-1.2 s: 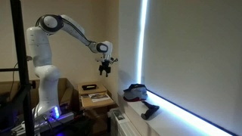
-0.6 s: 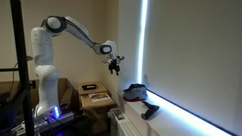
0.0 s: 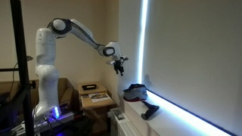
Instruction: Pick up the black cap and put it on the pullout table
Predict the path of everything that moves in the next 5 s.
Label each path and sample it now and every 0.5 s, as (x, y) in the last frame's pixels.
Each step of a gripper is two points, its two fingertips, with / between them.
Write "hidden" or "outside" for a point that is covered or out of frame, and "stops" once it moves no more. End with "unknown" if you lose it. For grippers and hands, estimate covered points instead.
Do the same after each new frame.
black cap: (135, 88) (135, 88) (135, 88) (135, 88) (135, 88) (135, 88) (135, 87) (135, 85) (130, 81) (117, 80) (98, 83)
gripper: (122, 76)/(118, 74) (129, 84)/(127, 81) (135, 83)/(133, 80) (134, 85)/(133, 82) (136, 88)/(135, 84) (136, 88)/(136, 86) (137, 88)/(137, 87) (138, 84)/(138, 84) (135, 81)/(135, 81) (124, 80)/(124, 80) (106, 83)/(106, 83)

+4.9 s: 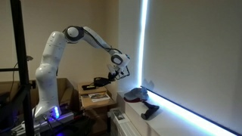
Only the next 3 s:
black cap: (101, 82) (95, 86) (95, 89) (97, 93) (97, 96) (96, 98) (96, 98)
gripper: (108, 83)/(108, 83) (102, 86)/(102, 85) (101, 88)/(101, 88) (103, 94)/(103, 93) (102, 95)/(102, 95) (103, 98)/(102, 96) (112, 96)/(108, 94)

